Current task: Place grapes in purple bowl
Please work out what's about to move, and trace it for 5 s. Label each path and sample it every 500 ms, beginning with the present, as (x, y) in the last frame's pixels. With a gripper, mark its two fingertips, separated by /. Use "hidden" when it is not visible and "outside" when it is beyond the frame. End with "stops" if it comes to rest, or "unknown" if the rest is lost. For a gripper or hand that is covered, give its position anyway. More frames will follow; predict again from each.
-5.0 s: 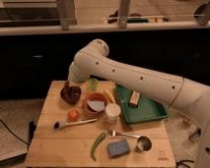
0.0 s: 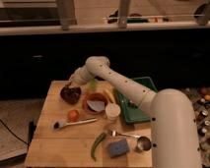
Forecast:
robot's right gripper: (67, 85)/(67, 84) (67, 86)/(67, 84) (68, 85)/(68, 84) (70, 85)/(70, 84) (71, 85)/(71, 84) (72, 85)/(72, 84) (72, 85)/(72, 84) (72, 90)/(69, 79) (73, 93)/(68, 75) stops

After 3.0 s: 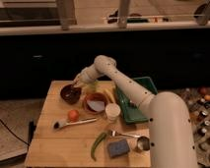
robot's right gripper: (72, 85)/(72, 84) (72, 90)/(69, 79) (73, 93)/(68, 75) stops

